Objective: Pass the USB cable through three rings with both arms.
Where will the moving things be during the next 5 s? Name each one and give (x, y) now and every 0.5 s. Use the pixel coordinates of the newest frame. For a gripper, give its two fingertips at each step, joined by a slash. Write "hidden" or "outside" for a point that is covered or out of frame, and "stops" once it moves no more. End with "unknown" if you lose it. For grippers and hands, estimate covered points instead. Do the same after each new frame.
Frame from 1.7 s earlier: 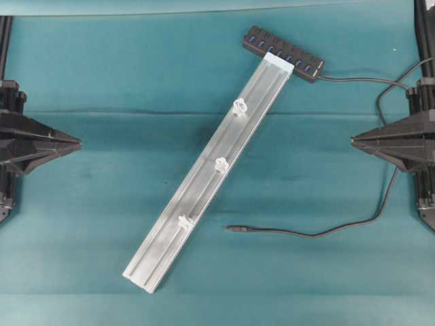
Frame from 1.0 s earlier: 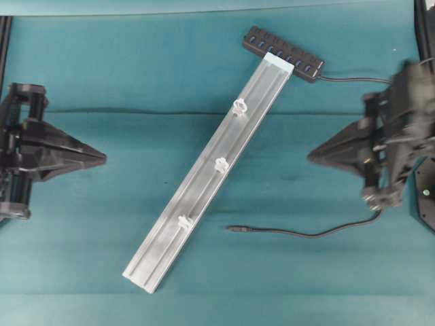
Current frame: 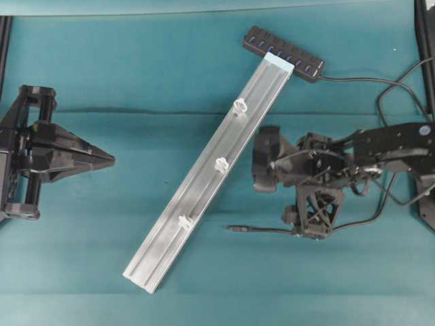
black USB cable: (387, 189) (389, 185) (390, 181) (390, 179) (390, 179) (390, 179) (390, 179) (396, 161) (392, 135) (387, 115) (382, 95)
robot's left gripper: (110, 160)/(110, 160) (110, 160)/(110, 160) (110, 160)/(110, 160) (110, 155)/(110, 155) (111, 154)/(111, 154) (111, 153)/(111, 153) (112, 150)/(112, 150) (112, 149)/(112, 149) (110, 138)/(110, 138) (107, 134)/(107, 134) (116, 132)/(116, 132)
robot's right gripper: (283, 225)/(286, 181) (271, 229)/(274, 192) (256, 249)/(259, 213) (256, 248)/(259, 213) (259, 241)/(260, 218) (261, 240)/(262, 223) (266, 238)/(266, 232) (277, 206)/(277, 200) (306, 132)/(306, 126) (304, 90)/(303, 84) (312, 46)/(310, 39)

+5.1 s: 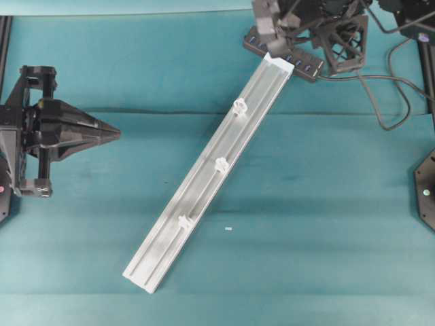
black USB cable: (381, 92) (378, 87) (375, 88) (374, 93) (372, 97) (367, 99) (363, 100) (358, 101) (353, 103) stops
robot's left gripper: (116, 132)/(116, 132) (113, 128)/(113, 128) (111, 127)/(111, 127) (110, 124)/(110, 124) (111, 124)/(111, 124) (111, 127)/(111, 127) (113, 132)/(113, 132) (116, 132)/(116, 132) (123, 114)/(122, 147) (150, 99)/(156, 143) (190, 89)/(203, 125)
robot's right gripper: (316, 43)/(315, 36) (315, 34)/(313, 28) (306, 40)/(303, 35) (290, 63)/(287, 58) (282, 75)/(279, 70) (272, 84)/(268, 80) (266, 89)/(263, 84) (256, 96)/(252, 92) (249, 106)/(245, 101) stops

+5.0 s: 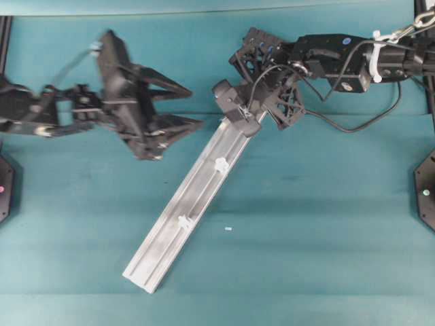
black USB cable: (353, 103) (353, 103) (353, 103) (353, 103) (353, 103) (353, 103) (353, 103) (353, 103) (347, 102) (346, 97) (347, 92)
robot's left gripper: (189, 89)/(203, 124) (215, 98)/(229, 131) (222, 102)/(237, 132) (224, 98)/(240, 127) (231, 109)/(234, 116) (231, 110)/(233, 115) (230, 112)/(232, 116) (227, 113)/(229, 116) (219, 124)/(221, 127) stops
robot's right gripper: (249, 104)/(245, 100) (247, 104)/(244, 99) (246, 104)/(243, 100) (246, 105)/(243, 100) (246, 106)/(243, 101) (246, 106)/(243, 101) (250, 112)/(241, 97) (258, 119)/(245, 84) (261, 115)/(253, 78) (244, 124)/(237, 92) (232, 125)/(227, 106)

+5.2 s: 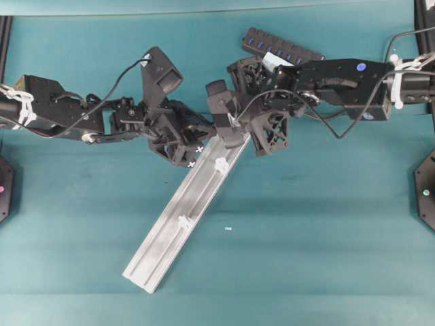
black USB cable: (347, 91) (347, 91) (347, 90) (346, 90) (345, 89) (344, 88) (343, 86) (340, 85) (336, 84) stops
robot's left gripper: (217, 126)/(219, 129) (214, 126)/(219, 132) (191, 127)/(208, 154) (158, 122)/(172, 151) (134, 119)/(146, 149) (123, 117)/(134, 148) (122, 116)/(133, 147) (122, 116)/(133, 146) (132, 136)/(142, 167) (175, 148)/(188, 178) (200, 154)/(211, 185)
robot's right gripper: (230, 122)/(228, 115) (232, 120)/(230, 113) (239, 122)/(236, 116) (243, 129)/(239, 124) (249, 132)/(244, 127) (246, 141)/(241, 136) (241, 147)/(236, 143) (231, 156)/(226, 152) stops

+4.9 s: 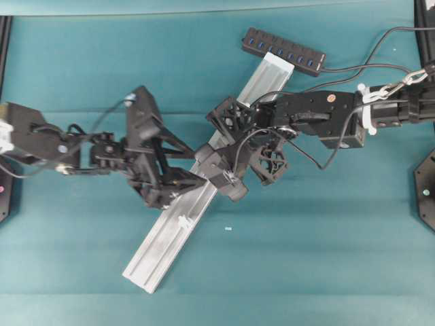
black USB cable: (336, 84) (336, 84) (336, 84) (336, 84) (336, 84) (336, 84) (336, 84) (333, 85) (328, 86) stops
robot's left gripper: (197, 152)/(208, 184) (203, 157)/(215, 188) (208, 151)/(221, 180) (216, 160)/(220, 169) (216, 161)/(218, 167) (215, 162)/(217, 167) (214, 163)/(216, 168) (203, 166)/(205, 170) (192, 176)/(194, 179) stops
robot's right gripper: (229, 159)/(225, 153) (229, 158)/(225, 153) (228, 157)/(224, 152) (228, 157)/(223, 152) (228, 157)/(224, 152) (225, 157)/(221, 151) (240, 169)/(223, 131) (237, 177)/(227, 136) (220, 182)/(212, 140) (213, 192)/(203, 152) (202, 178)/(200, 170)

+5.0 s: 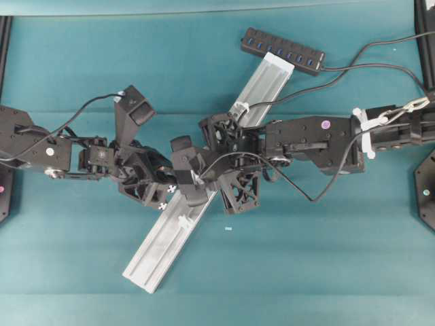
black USB cable: (325, 86) (325, 86) (322, 86) (319, 86) (314, 86) (308, 83) (303, 77) (299, 73) stops
robot's left gripper: (191, 175)/(193, 178) (188, 174)/(192, 180) (172, 168)/(186, 194) (135, 166)/(144, 202) (129, 163)/(132, 205) (123, 176)/(122, 219) (121, 174)/(119, 218) (119, 177)/(120, 217) (133, 200)/(133, 233) (164, 215)/(170, 247) (173, 220)/(180, 253)
robot's right gripper: (202, 178)/(200, 170) (202, 175)/(200, 168) (205, 176)/(202, 170) (210, 189)/(205, 184) (210, 197)/(205, 192) (205, 203)/(199, 198) (194, 212)/(189, 207) (189, 223)/(184, 219) stops

